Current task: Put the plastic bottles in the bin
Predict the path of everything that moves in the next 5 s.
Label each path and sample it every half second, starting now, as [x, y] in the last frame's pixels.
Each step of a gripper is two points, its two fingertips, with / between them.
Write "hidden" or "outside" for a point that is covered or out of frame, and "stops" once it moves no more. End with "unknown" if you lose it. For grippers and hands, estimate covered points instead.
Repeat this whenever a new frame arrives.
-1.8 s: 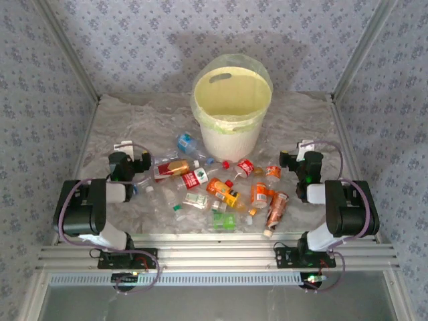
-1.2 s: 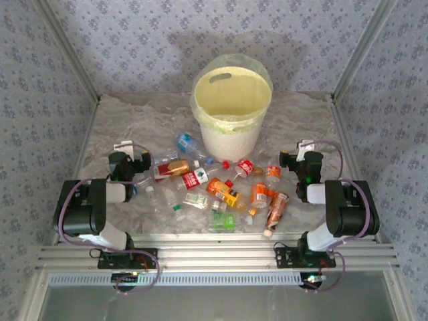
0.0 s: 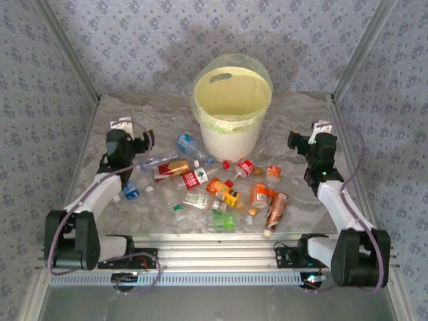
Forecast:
brown coffee bottle: [276, 213] [276, 213] [276, 213] [276, 213] [275, 214] [278, 211] [279, 157] [277, 106] [254, 98] [232, 91] [231, 102]
robot's left gripper: [123, 134]/[147, 131] [174, 135]/[194, 142] [210, 143]/[225, 158] [223, 154]/[237, 172] [225, 160]/[240, 178] [223, 158]/[239, 176] [206, 143]/[224, 160] [191, 132]/[211, 146] [184, 127]/[204, 137] [183, 129]/[205, 138] [186, 132]/[207, 141]
robot's right gripper: [296, 132]/[321, 137] [287, 157]/[308, 167] [277, 182]/[297, 191] [272, 200]/[291, 210] [270, 204]/[287, 213] [275, 202]/[287, 208] [284, 160]/[296, 164] [277, 102]/[290, 103] [247, 67]/[260, 66] [227, 82]/[238, 80] [225, 99]/[236, 98]

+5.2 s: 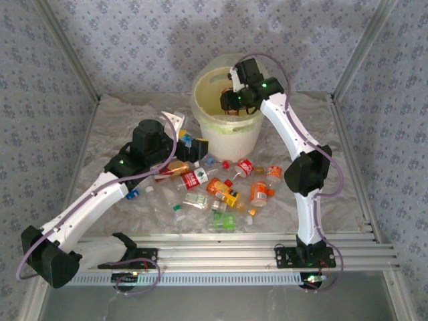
clear bottle with orange cap and label: [274, 175] [274, 175] [274, 175] [274, 175] [274, 175] [274, 175] [274, 175] [274, 175] [273, 175] [273, 175] [276, 155]
robot's left gripper: [186, 132]/[207, 141] [187, 132]/[208, 141] [188, 133]/[209, 143] [192, 134]/[211, 146] [199, 138]/[216, 153] [208, 149]/[223, 168] [213, 157]/[227, 178] stops
robot's right gripper: [225, 104]/[236, 102] [223, 111]/[237, 109] [222, 110]/[238, 109] [225, 95]/[242, 94] [238, 91]/[256, 90] [267, 126]/[286, 127] [270, 174]/[286, 177] [272, 175]/[286, 180] [269, 171]/[284, 178] [268, 171]/[281, 176] [275, 166]/[285, 171]

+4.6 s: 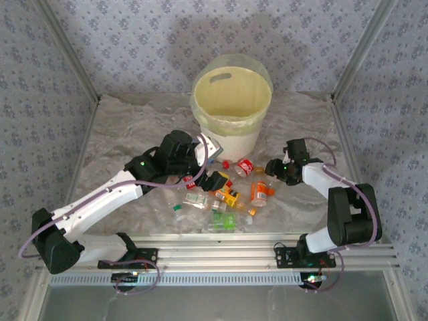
clear bottle with orange cap and label: [273, 175] [277, 150] [282, 126] [267, 106] [247, 87] hidden hidden hidden hidden hidden hidden
robot's left gripper: [213, 157]/[227, 177] [209, 152]/[224, 172] [193, 137]/[211, 155] [182, 132]/[203, 147] [181, 131]/[203, 146] [187, 135]/[208, 150] [190, 137]/[210, 152] [190, 137]/[210, 152] [190, 137]/[210, 152] [194, 140]/[213, 157] [206, 150]/[222, 169]
robot's right gripper: [268, 171]/[280, 176] [279, 163]/[289, 167] [280, 128]/[292, 131] [267, 89]/[282, 89] [244, 71]/[257, 71] [228, 95]/[239, 93] [227, 108]/[239, 107] [224, 105]/[241, 105] [228, 90]/[246, 90] [243, 96]/[262, 94] [265, 144]/[285, 144]

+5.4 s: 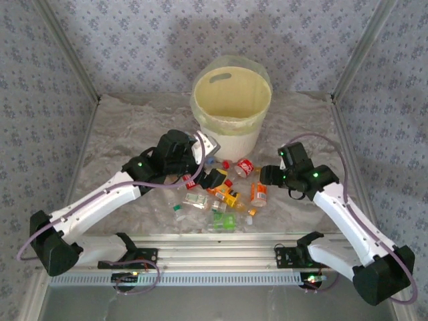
orange-label bottle with tan cap: [259, 189] [259, 189] [259, 189] [265, 181] [270, 145] [267, 106] [235, 78] [232, 96] hidden hidden hidden
robot's left gripper: [210, 153]/[226, 173] [212, 157]/[227, 177] [212, 158]/[227, 177] [212, 157]/[227, 177] [212, 151]/[224, 172] [202, 142]/[214, 164] [196, 138]/[211, 159] [192, 136]/[209, 157] [194, 138]/[211, 158] [195, 141]/[212, 161] [194, 139]/[212, 157]
robot's right gripper: [264, 176]/[282, 178] [253, 183]/[271, 187] [251, 187]/[267, 190] [256, 182]/[269, 185] [267, 154]/[279, 157] [260, 109]/[274, 109] [232, 81]/[246, 80] [224, 98]/[238, 96] [224, 107]/[240, 106] [222, 103]/[241, 101] [236, 95]/[259, 92]

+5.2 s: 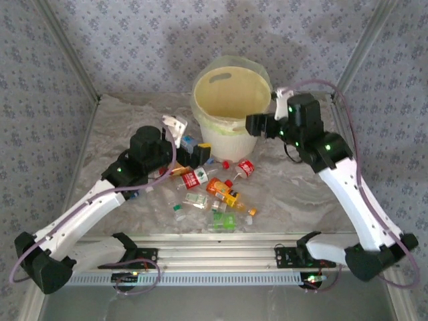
cream bin with liner: [231, 107] [232, 107] [243, 105] [271, 98] [275, 97] stops
robot's left gripper: [188, 131]/[209, 144] [189, 112]/[212, 110] [209, 109]/[230, 104] [247, 108]/[268, 106] [229, 119]/[249, 123] [199, 154]/[214, 168] [211, 192]/[218, 213] [230, 207]/[233, 226] [233, 214]/[235, 232] stops
robot's right gripper: [249, 118]/[272, 115] [259, 157]/[280, 156] [264, 168]/[285, 167] [268, 170]/[290, 172] [263, 176]/[281, 180] [252, 186]/[270, 186] [253, 188]/[272, 190] [266, 187]/[284, 192] [269, 185]/[286, 191] stops

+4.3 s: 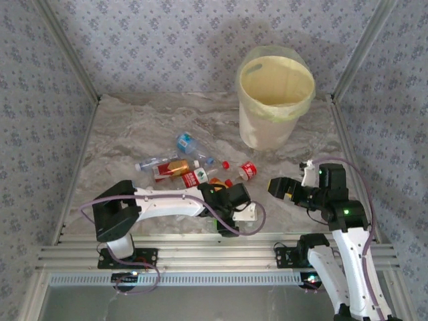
clear bottle with green label: [228, 221] [228, 222] [228, 222] [231, 218] [242, 201] [247, 193] [252, 188] [263, 165] [283, 108] [285, 78] [277, 72]
robot's left gripper: [234, 212]/[235, 231] [233, 213]/[235, 231] [233, 215]/[234, 231] [236, 216]/[237, 229] [241, 192]/[245, 203] [252, 179]/[258, 185] [255, 179]/[261, 184] [249, 162]/[261, 172] [215, 133]/[230, 145] [207, 142]/[222, 154] [205, 142]/[221, 154]
robot's right gripper: [268, 185]/[285, 192] [269, 185]/[286, 192] [269, 185]/[286, 192] [270, 183]/[286, 191] [274, 165]/[285, 173] [265, 162]/[274, 166] [260, 165]/[265, 166] [267, 145]/[272, 146] [294, 87]/[302, 88] [288, 54]/[298, 53] [269, 67]/[277, 62]

